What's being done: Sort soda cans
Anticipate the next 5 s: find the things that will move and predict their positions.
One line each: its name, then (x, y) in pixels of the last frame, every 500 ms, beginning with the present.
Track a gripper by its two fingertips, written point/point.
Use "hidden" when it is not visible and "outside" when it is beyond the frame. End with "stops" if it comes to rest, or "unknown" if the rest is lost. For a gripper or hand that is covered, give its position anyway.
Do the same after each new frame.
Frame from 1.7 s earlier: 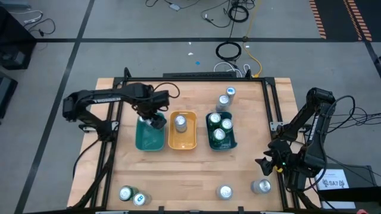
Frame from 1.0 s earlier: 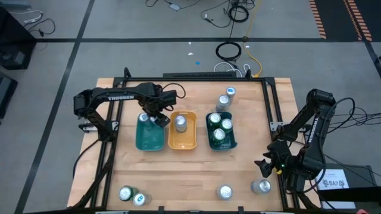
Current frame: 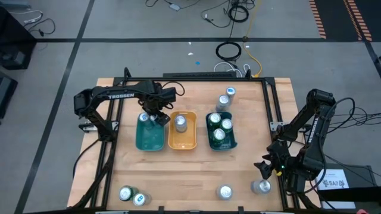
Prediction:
robot's left gripper: (152, 115)/(158, 121) (153, 115)/(159, 121) (153, 111)/(161, 120) (148, 106)/(158, 115) (137, 139)/(150, 147) (138, 155)/(149, 167) (151, 167)/(155, 183) (146, 185)/(150, 202) (140, 190)/(143, 207) (143, 184)/(143, 201) (141, 188)/(142, 200)

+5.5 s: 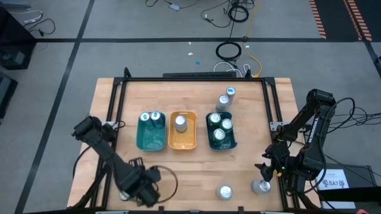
robot's left gripper: (142, 175)/(145, 187) (159, 144)/(164, 154) (149, 125)/(153, 135) (142, 126)/(147, 135) (143, 125)/(148, 133) (143, 125)/(149, 133) (142, 127)/(149, 135) (143, 127)/(149, 135) (143, 125)/(149, 134) (142, 124)/(150, 132) (140, 120)/(148, 128)

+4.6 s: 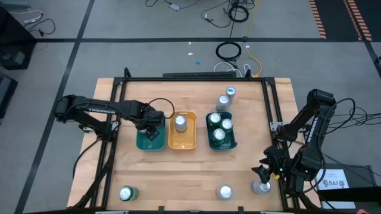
robot's left gripper: (142, 124)/(150, 132) (138, 120)/(147, 128) (134, 140)/(145, 146) (113, 163)/(126, 166) (118, 160)/(130, 165) (126, 162)/(137, 169) (131, 168)/(141, 175) (125, 179)/(137, 185) (121, 185)/(133, 191) (121, 188)/(132, 194) (122, 190)/(133, 196)

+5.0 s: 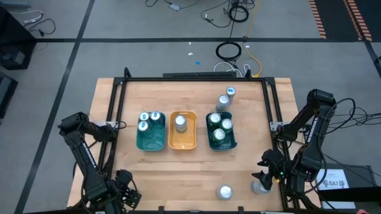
robot's left gripper: (122, 190)/(133, 196) (122, 190)/(133, 196) (123, 188)/(134, 194) (124, 188)/(135, 195) (123, 185)/(136, 193) (123, 190)/(137, 199) (125, 191)/(138, 200) (126, 195)/(136, 202) (150, 180)/(160, 187) (170, 158)/(180, 165) (183, 154)/(192, 163)

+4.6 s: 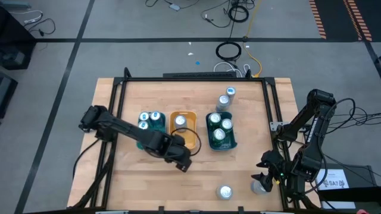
robot's left gripper: (173, 156)/(182, 163) (183, 153)/(192, 162) (185, 153)/(193, 161) (188, 153)/(197, 161) (193, 153)/(204, 163) (192, 154)/(204, 166) (183, 147)/(190, 162) (177, 134)/(182, 153) (165, 130)/(169, 146) (150, 118)/(152, 134) (144, 112)/(146, 128)
robot's right gripper: (251, 176)/(256, 166) (251, 175)/(255, 165) (253, 178)/(258, 168) (255, 180)/(260, 170) (255, 182)/(260, 172) (255, 182)/(260, 172) (254, 181)/(259, 172) (244, 171)/(249, 162) (229, 139)/(238, 131) (228, 92)/(239, 93) (218, 99)/(229, 102)

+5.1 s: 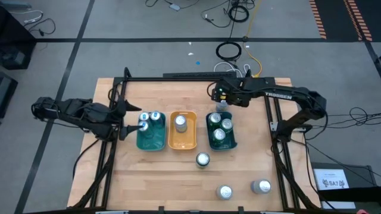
silver and blue soda can: (223, 103) (222, 103) (221, 102) (220, 102) (220, 101) (219, 101) (217, 101) (210, 105) (200, 115) (197, 130) (195, 127)
robot's right gripper: (218, 99)/(228, 102) (218, 99)/(229, 102) (215, 97)/(225, 99) (214, 97)/(225, 99) (212, 96)/(226, 99) (211, 95)/(225, 99) (212, 98)/(223, 100) (206, 98)/(217, 98) (198, 122)/(205, 116) (194, 133)/(200, 125) (190, 128)/(196, 120)

